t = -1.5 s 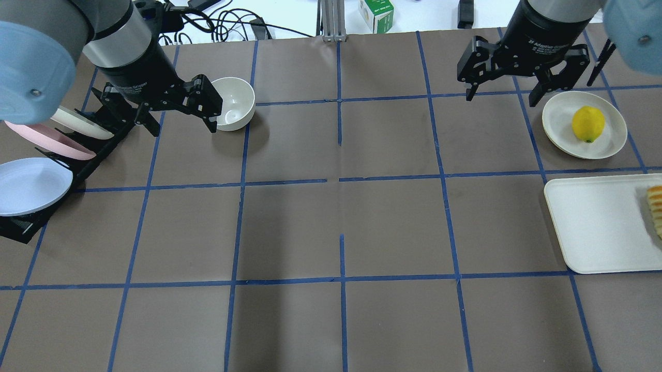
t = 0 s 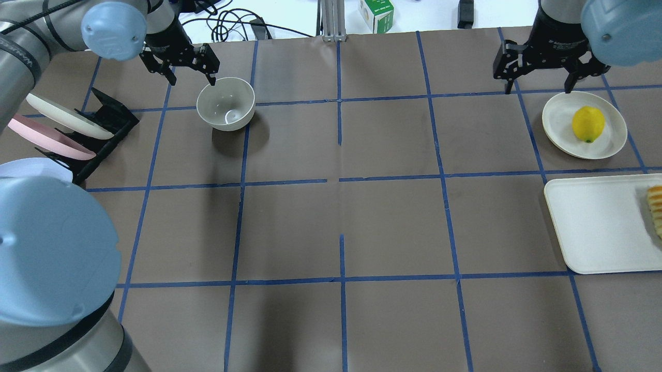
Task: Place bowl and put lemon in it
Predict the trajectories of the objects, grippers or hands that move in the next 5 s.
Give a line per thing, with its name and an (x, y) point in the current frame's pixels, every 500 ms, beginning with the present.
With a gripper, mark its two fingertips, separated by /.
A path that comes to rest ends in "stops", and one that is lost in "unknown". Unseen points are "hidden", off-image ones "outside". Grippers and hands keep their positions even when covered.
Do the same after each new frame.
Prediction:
white bowl: (227, 104) (227, 104) (227, 104) (232, 103) (242, 101) (293, 125) (342, 152) (339, 156) (331, 162) stops
yellow lemon: (588, 124) (588, 124) (588, 124) (588, 124) (588, 124) (591, 126) (594, 126) (595, 115) (580, 106) (511, 103) (441, 105)
robot's left gripper: (177, 83)/(212, 84) (184, 102)/(216, 103) (194, 110)/(222, 108) (208, 110)/(212, 110) (216, 107)/(216, 107) (272, 132)/(272, 132) (317, 160)/(317, 160) (311, 163)/(311, 163) (305, 171)/(305, 171) (307, 173)/(307, 173) (294, 170)/(315, 166)
robot's right gripper: (510, 91)/(566, 90) (555, 96)/(605, 94) (580, 104)/(622, 102) (581, 113)/(619, 110) (581, 122)/(618, 121) (578, 125)/(612, 126) (580, 126)/(605, 128) (579, 116)/(605, 117) (547, 101)/(575, 101) (487, 97)/(516, 96) (422, 107)/(452, 108)

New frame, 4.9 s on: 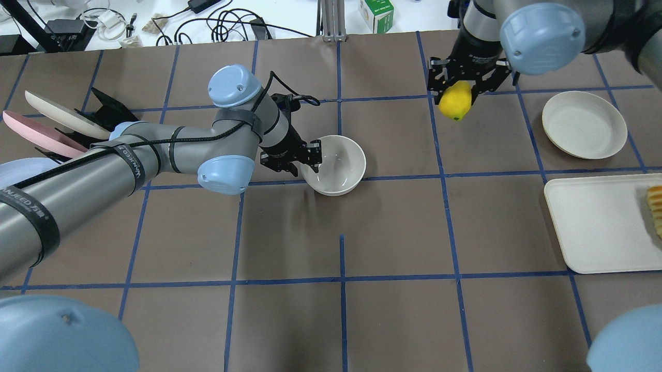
yellow lemon: (455, 100) (404, 118) (370, 139) (353, 150) (337, 161) (334, 166) stops
robot's left gripper: (300, 173)/(315, 170) (256, 152)/(294, 151) (191, 133)/(236, 133) (172, 133)/(220, 132) (162, 128)/(212, 129) (158, 130)/(207, 132) (148, 131)/(198, 131) (150, 130)/(200, 130) (150, 128)/(200, 128) stops
robot's right gripper: (438, 102)/(468, 103) (382, 120)/(412, 125) (354, 138)/(383, 142) (328, 153)/(354, 157) (323, 161)/(349, 165) (323, 166)/(348, 170) (320, 165)/(351, 170) (321, 155)/(358, 161) (372, 127)/(414, 135) (448, 108)/(496, 118) (465, 111)/(518, 118)

